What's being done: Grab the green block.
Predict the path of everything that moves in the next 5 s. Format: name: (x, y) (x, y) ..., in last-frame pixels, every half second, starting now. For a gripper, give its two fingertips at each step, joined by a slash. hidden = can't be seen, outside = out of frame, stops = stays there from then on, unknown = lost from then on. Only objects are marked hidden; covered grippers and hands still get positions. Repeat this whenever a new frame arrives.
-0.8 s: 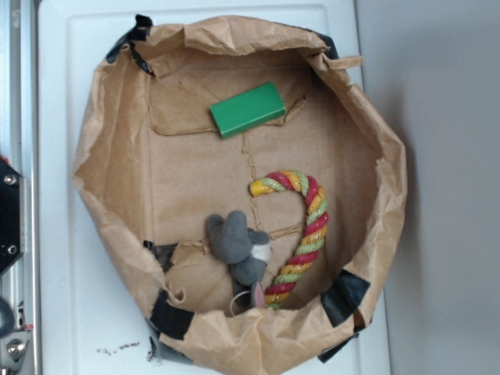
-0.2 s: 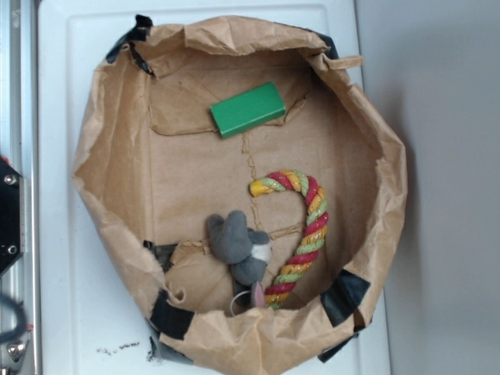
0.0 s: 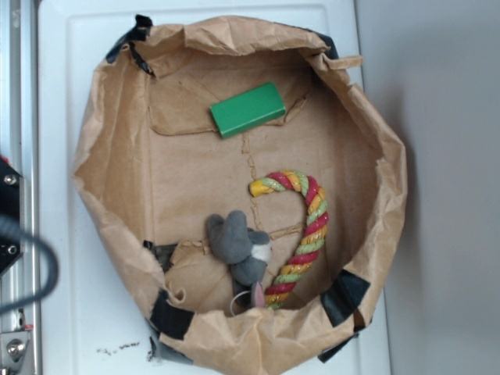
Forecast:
gray plush rabbit: (241, 252) (241, 252) (241, 252) (241, 252) (241, 252) (241, 252) (238, 249) (240, 244) (239, 242) (235, 240) (236, 236)
robot's right gripper: outside (72, 109)/(81, 218) (29, 137)/(38, 245) (29, 137)/(38, 245) (83, 165)/(95, 267) (220, 215)/(242, 299) (232, 208)/(253, 282) (196, 166)/(211, 238) (194, 151)/(212, 224) (222, 145)/(245, 212) (225, 141)/(243, 205)

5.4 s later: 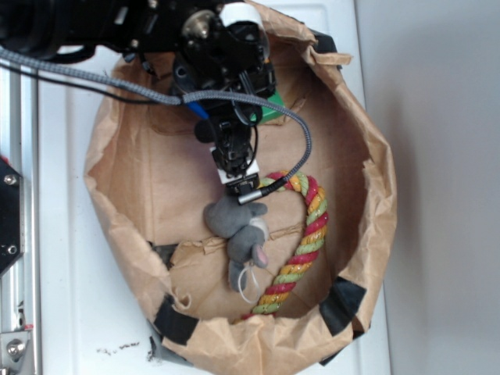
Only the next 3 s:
green block: (248, 109) (248, 109) (248, 109) (248, 110) (243, 116) (233, 129) (228, 140)
gray plush rabbit: (237, 233) (236, 237) (235, 239) (235, 239) (235, 240) (233, 243) (231, 249)
robot's right gripper: (228, 132)/(247, 195) (219, 134)/(235, 200) (238, 101)/(259, 167) (249, 111)/(269, 173) (243, 138)/(257, 193) (233, 160)/(240, 194) (218, 176)/(222, 213)

